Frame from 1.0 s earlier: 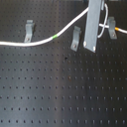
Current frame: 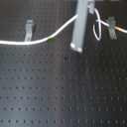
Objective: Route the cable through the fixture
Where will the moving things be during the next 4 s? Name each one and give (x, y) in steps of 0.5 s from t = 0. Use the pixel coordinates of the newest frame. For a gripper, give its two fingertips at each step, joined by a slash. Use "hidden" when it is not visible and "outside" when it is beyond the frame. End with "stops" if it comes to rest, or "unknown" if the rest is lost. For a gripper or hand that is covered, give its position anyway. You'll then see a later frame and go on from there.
white cable with colored bands: (66, 24) (64, 16) (63, 10) (64, 15) (63, 16) (63, 19) (63, 21) stops
robot gripper: (91, 13)/(93, 13) (77, 14)/(78, 13) (69, 15)/(71, 15) (67, 22)/(69, 21) (67, 23)/(68, 23) (67, 26)/(68, 25) (66, 28)/(68, 27) (67, 28)/(68, 27) (68, 28)/(69, 27)

